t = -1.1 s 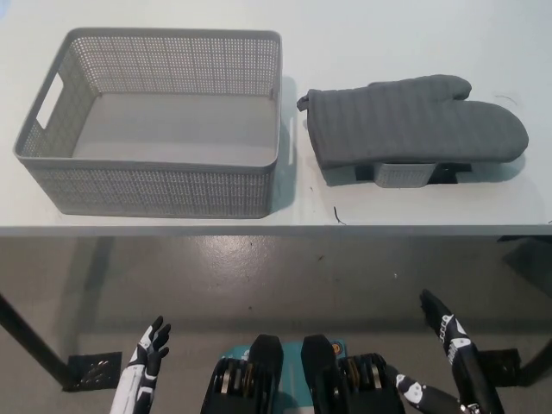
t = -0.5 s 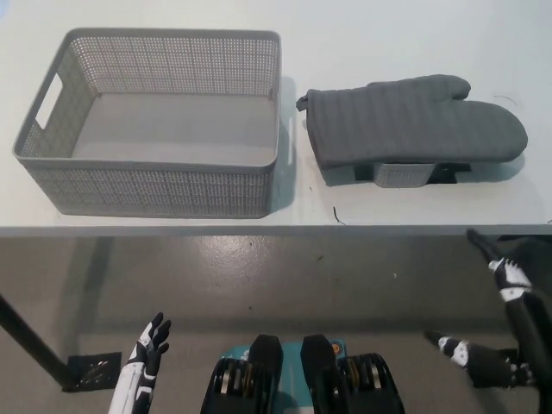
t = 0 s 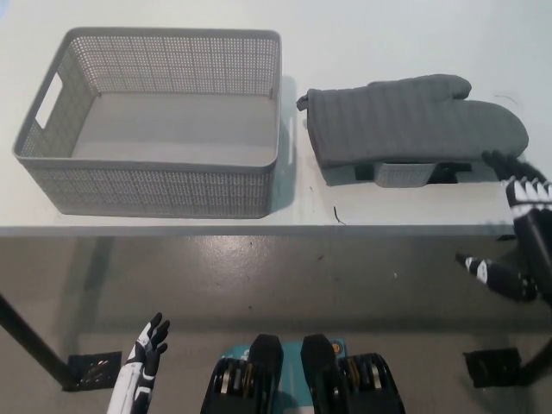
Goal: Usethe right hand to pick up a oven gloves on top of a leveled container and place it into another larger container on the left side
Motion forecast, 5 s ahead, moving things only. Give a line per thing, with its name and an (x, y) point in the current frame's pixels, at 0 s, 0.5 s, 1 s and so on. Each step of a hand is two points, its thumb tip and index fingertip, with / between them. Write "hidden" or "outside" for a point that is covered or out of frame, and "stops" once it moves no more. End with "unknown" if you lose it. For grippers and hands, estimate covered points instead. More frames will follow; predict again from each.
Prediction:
gray oven mitt: (409, 123) (409, 123) (409, 123) (409, 123) (409, 123) (410, 122) (412, 112) (411, 96) hidden hidden hidden
left robot hand: (156, 349)/(160, 314) (158, 348)/(162, 310) (159, 348)/(163, 310) (161, 357)/(166, 316) (160, 363)/(166, 322) (160, 364)/(166, 323) (161, 364)/(168, 323) (162, 362)/(169, 322) (163, 360)/(169, 319) (164, 358)/(169, 317) (164, 356)/(169, 314)
right robot hand: (456, 256)/(483, 154) (465, 210)/(479, 112) (458, 204)/(465, 110) (443, 193)/(446, 101) (439, 189)/(432, 103) (452, 170)/(440, 92) (460, 153)/(451, 106) (457, 143)/(451, 114) outside outside outside

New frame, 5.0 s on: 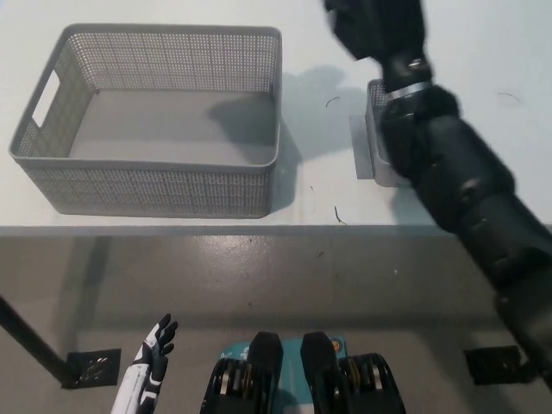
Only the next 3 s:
gray oven mitt: hidden (203, 2) (194, 2) (172, 61) stops
left robot hand: (164, 356)/(169, 314) (165, 356)/(170, 314) (167, 356)/(172, 313) (169, 353)/(172, 309) (169, 349)/(172, 305) stops
right robot hand: outside (229, 26)/(221, 3) (216, 31)/(207, 2) (217, 54)/(223, 0) (210, 38)/(234, 0) (245, 25)/(303, 0) (339, 152)/(392, 78)

